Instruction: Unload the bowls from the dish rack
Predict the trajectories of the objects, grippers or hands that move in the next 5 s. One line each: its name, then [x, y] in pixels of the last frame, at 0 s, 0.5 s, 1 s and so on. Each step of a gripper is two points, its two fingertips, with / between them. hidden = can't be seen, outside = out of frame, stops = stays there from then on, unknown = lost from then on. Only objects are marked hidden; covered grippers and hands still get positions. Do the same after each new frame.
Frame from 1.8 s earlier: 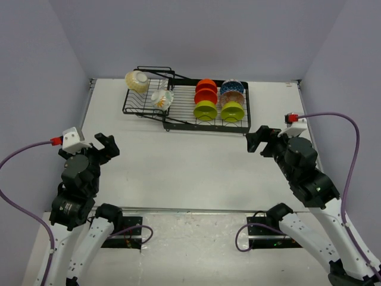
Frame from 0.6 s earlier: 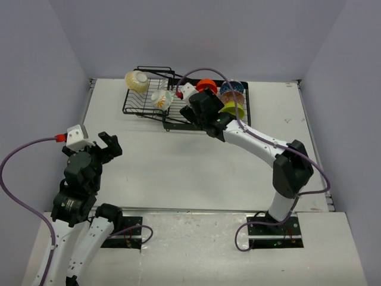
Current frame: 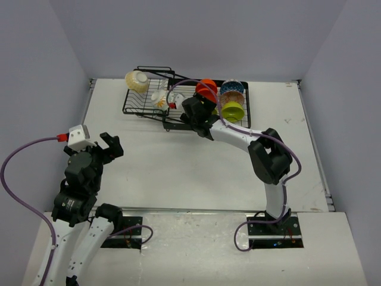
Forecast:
lime green bowl: [205, 111] [205, 111] [205, 111] [205, 110] [205, 108] [204, 96] [203, 120] [219, 147] [235, 164] stops
robot's right gripper: [202, 115]/[211, 101] [206, 110]/[212, 101] [209, 104]/[210, 102] [211, 103]/[212, 102] [212, 102]/[212, 101] [211, 89]/[212, 88] [211, 102]/[212, 102] [234, 153]/[235, 153] [245, 167]/[249, 167] [245, 145]/[260, 146] [236, 114]/[251, 104]

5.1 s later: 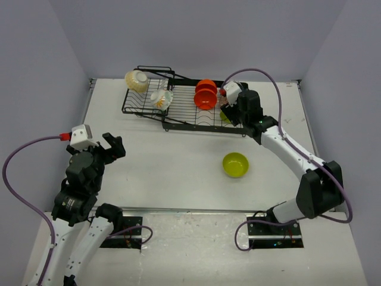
lime green bowl: [232, 113] [232, 113] [232, 113] [232, 113] [231, 113] [231, 113] [232, 115] [234, 107] [233, 111] [233, 128] [231, 153]
robot's right gripper: [234, 114]/[249, 103] [232, 114]/[240, 103] [236, 106]/[238, 103] [237, 106]/[238, 104] [239, 106]/[239, 106] [239, 107]/[240, 106] [240, 109]/[240, 108] [243, 98]/[243, 98] [244, 99]/[245, 98] [246, 129]/[247, 129] [241, 162]/[242, 162]

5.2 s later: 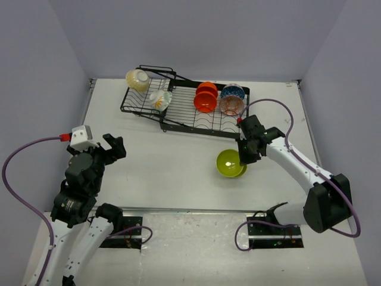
robot's left gripper: [98, 144]/[121, 137] [98, 144]/[121, 137] [98, 144]/[121, 137] [104, 142]/[127, 137] [174, 131]/[193, 130] [200, 109]/[218, 100] [198, 106]/[212, 94] [203, 103]/[214, 92] [206, 97]/[211, 91] [209, 94]/[210, 93] [211, 96]/[211, 96]
robot's right gripper: [242, 164]/[242, 164] [246, 164]/[247, 164] [239, 166]/[254, 165] [244, 147]/[267, 147] [250, 143]/[269, 145] [251, 149]/[265, 150] [249, 157]/[263, 155] [248, 161]/[262, 156] [246, 163]/[260, 157] stops

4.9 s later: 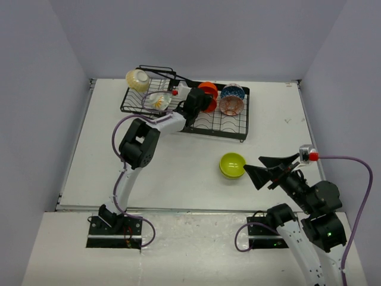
orange bowl: [205, 102] [205, 102] [206, 99] [209, 93] [213, 95] [200, 129] [188, 159] [194, 162] [201, 159] stops
robot's left gripper: [211, 96]/[211, 96] [210, 97]/[210, 97] [212, 94]/[212, 94] [214, 89]/[214, 89] [220, 89]/[220, 89] [217, 137]/[217, 137] [192, 175]/[192, 175] [203, 170]/[203, 170] [199, 156]/[211, 166] [188, 105]/[210, 101] [203, 99]/[215, 84]
robot's right gripper: [245, 164]/[259, 156] [245, 164]/[259, 156] [245, 164]/[259, 156] [245, 164]/[260, 156] [246, 163]/[261, 156] [252, 160]/[269, 153] [257, 161]/[275, 155] [256, 162]/[275, 155] [257, 164]/[276, 156] [258, 164]/[276, 156] [256, 161]/[271, 157]

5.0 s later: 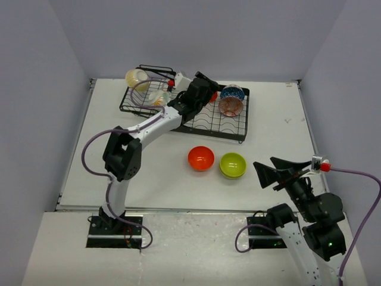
orange bowl: [207, 92] [207, 92] [207, 92] [205, 92] [205, 92] [208, 90] [209, 75] [209, 64] hidden [199, 148] [198, 153]
robot's left gripper: [203, 99]/[215, 84] [205, 97]/[213, 82] [205, 91]/[209, 82] [210, 84]/[210, 83] [210, 83]/[211, 83] [213, 83]/[213, 82] [214, 65]/[214, 65] [221, 56]/[222, 56] [221, 113]/[222, 113] [210, 161]/[211, 161] [203, 161]/[203, 162]
robot's right gripper: [256, 161]/[271, 157] [263, 158]/[280, 154] [266, 156]/[284, 153] [265, 156]/[282, 153] [264, 157]/[282, 153] [264, 157]/[281, 153] [263, 157]/[281, 153] [266, 158]/[284, 153] [283, 160]/[302, 156] [265, 164]/[284, 160] [267, 170]/[285, 163]

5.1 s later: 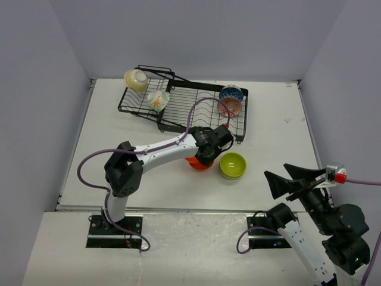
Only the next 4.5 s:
robot's left gripper: [203, 162]/[203, 162] [204, 164]/[204, 165] [202, 159]/[210, 168] [201, 145]/[213, 156] [152, 112]/[176, 113] [103, 123]/[128, 117] [96, 142]/[121, 137] [93, 143]/[118, 137] [95, 143]/[120, 137] [96, 143]/[121, 137]
robot's right gripper: [266, 170]/[285, 163] [266, 171]/[284, 164] [264, 171]/[282, 163] [263, 171]/[281, 163] [241, 164]/[255, 156] [194, 128]/[204, 130] [167, 104]/[177, 111] [161, 101]/[171, 108] [158, 99]/[167, 106] [156, 99]/[163, 105]

